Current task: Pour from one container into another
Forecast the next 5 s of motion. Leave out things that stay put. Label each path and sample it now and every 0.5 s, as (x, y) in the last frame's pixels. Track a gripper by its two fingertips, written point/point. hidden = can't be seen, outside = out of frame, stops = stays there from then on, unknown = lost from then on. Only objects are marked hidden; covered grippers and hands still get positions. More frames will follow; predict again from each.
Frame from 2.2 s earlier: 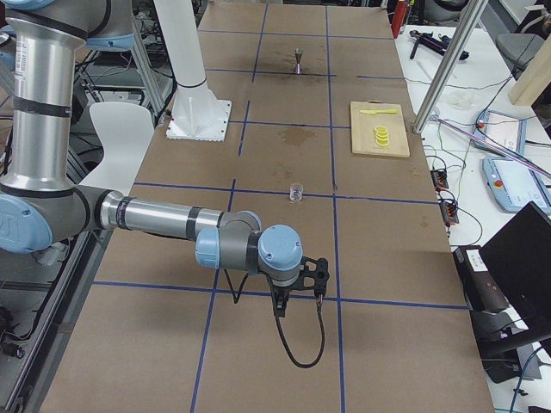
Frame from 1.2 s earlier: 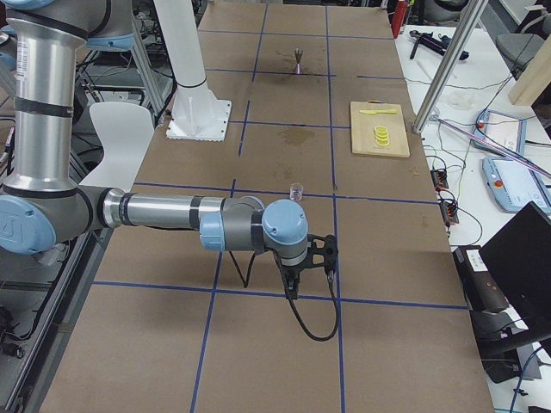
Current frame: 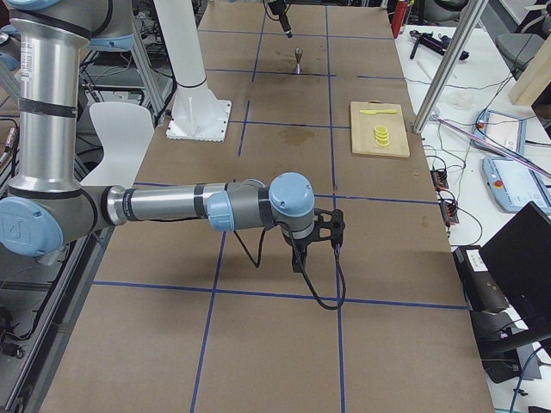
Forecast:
robot's left gripper: (291, 31)/(292, 38) (282, 48)/(284, 56) (288, 53)/(291, 61) (294, 56)/(297, 65) (297, 56)/(300, 65) (299, 58)/(302, 67) (300, 60)/(303, 69) (302, 62)/(303, 68) (303, 64)/(304, 66) (304, 61)/(304, 63) (304, 59)/(304, 61)
robot's right gripper: (303, 236)/(301, 267) (302, 207)/(300, 236) (290, 178)/(285, 204) (282, 161)/(275, 184) (276, 162)/(269, 184) (271, 164)/(265, 185) (267, 167)/(260, 188) (265, 168)/(258, 189) (262, 169)/(256, 190) (263, 171)/(258, 191) (264, 172)/(261, 191)

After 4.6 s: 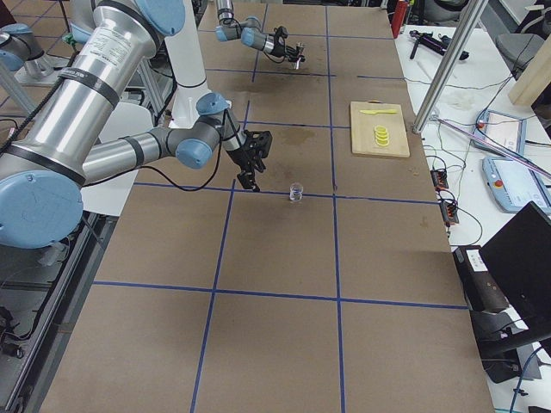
robot's right gripper: (264, 171)/(258, 191) (265, 172)/(262, 191) (276, 173)/(275, 192) (284, 177)/(284, 194) (287, 181)/(288, 198) (288, 182)/(289, 198) (297, 184)/(297, 200) stops

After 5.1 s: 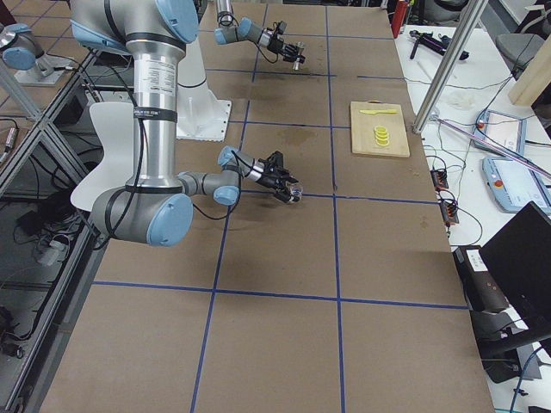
small clear glass cup: (296, 192) (296, 192) (296, 192) (297, 184) (300, 169) (302, 154) (304, 132) (304, 115) (303, 109) (302, 103) (303, 100)
metal jigger: (298, 56) (298, 56) (298, 56) (297, 58) (296, 63) (294, 68) hidden hidden hidden (289, 96) (290, 97)
robot's left gripper: (304, 62)/(304, 64) (304, 62)/(304, 64) (304, 62)/(304, 64) (305, 62)/(304, 65) (305, 63)/(304, 65) (303, 73)/(301, 75) (287, 94)/(285, 95) (287, 100)/(284, 102) (292, 107)/(289, 109) (296, 106)/(293, 108) (298, 110)/(295, 112)
robot's right gripper: (298, 185)/(299, 200) (298, 186)/(299, 202) (300, 189)/(301, 201) (303, 191)/(304, 199) (308, 175)/(310, 183) (308, 153)/(312, 161) (309, 130)/(314, 136) (306, 114)/(312, 118) (305, 109)/(313, 111) (303, 105)/(311, 106) (299, 103)/(307, 104)

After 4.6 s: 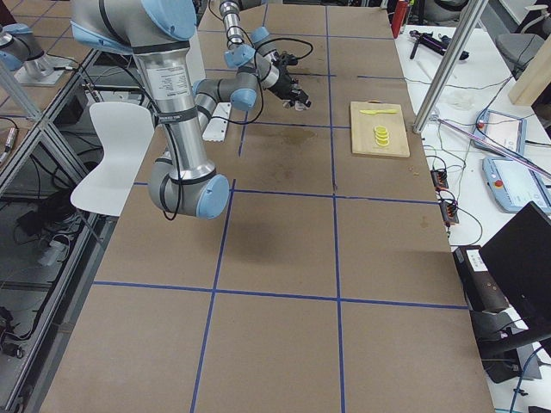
small clear glass cup: (301, 102) (303, 100) (304, 97) (305, 96) (305, 95) (305, 94) (306, 92) (305, 90) (304, 88) stops
robot's right gripper: (302, 104)/(309, 106) (300, 103)/(307, 103) (303, 99)/(311, 99) (307, 100)/(315, 99) (306, 100)/(315, 99) (305, 97)/(313, 94) (306, 95)/(315, 92) (306, 94)/(314, 89) (305, 93)/(313, 87) stops

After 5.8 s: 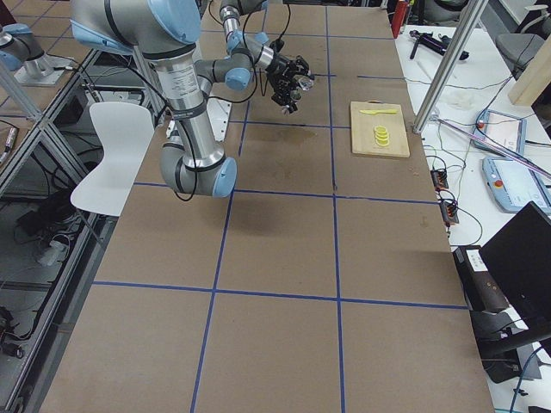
small clear glass cup: (305, 83) (306, 81) (306, 80) (305, 78) (304, 77) (306, 77) (309, 79) (311, 81) (309, 96) (306, 112) (304, 127)
metal jigger: (289, 102) (289, 102) (289, 102) (289, 102) (289, 102) (289, 101) (289, 100) (290, 99) (294, 93) (299, 88) (303, 81)
robot's left gripper: (296, 113)/(292, 114) (296, 113)/(292, 114) (296, 113)/(292, 114) (296, 113)/(292, 114) (296, 113)/(292, 114) (296, 112)/(292, 114) (296, 112)/(292, 113) (296, 110)/(293, 112) (298, 107)/(295, 109) (303, 100)/(300, 101) (312, 86)/(311, 87)
robot's right gripper: (307, 88)/(314, 80) (309, 89)/(316, 79) (309, 87)/(316, 78) (308, 85)/(314, 76) (307, 84)/(314, 74) (308, 81)/(314, 72) (312, 80)/(318, 71) (317, 88)/(324, 82) (316, 97)/(322, 97) (313, 111)/(317, 116) (308, 132)/(310, 139)

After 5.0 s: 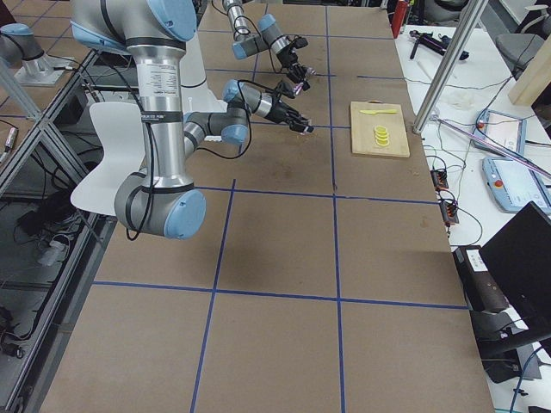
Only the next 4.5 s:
small clear glass cup: (304, 127) (297, 147) (300, 162) (303, 176) (305, 185) (302, 186) stops
metal jigger: (303, 82) (311, 57) (311, 49) (311, 42) (309, 40) (306, 45) (303, 49) (301, 52) (300, 54) (298, 59)
robot's left gripper: (312, 86)/(311, 87) (318, 62)/(317, 63) (322, 48)/(322, 49) (320, 42)/(320, 43) (315, 44)/(315, 45) (311, 46)/(312, 48) (307, 53)/(307, 55) (306, 57)/(306, 59) (304, 61)/(304, 63) (303, 63)/(303, 65)
robot's right gripper: (308, 132)/(311, 139) (304, 149)/(303, 159) (312, 162)/(310, 173) (314, 183)/(312, 193) (311, 184)/(310, 195) (305, 182)/(305, 193) stops

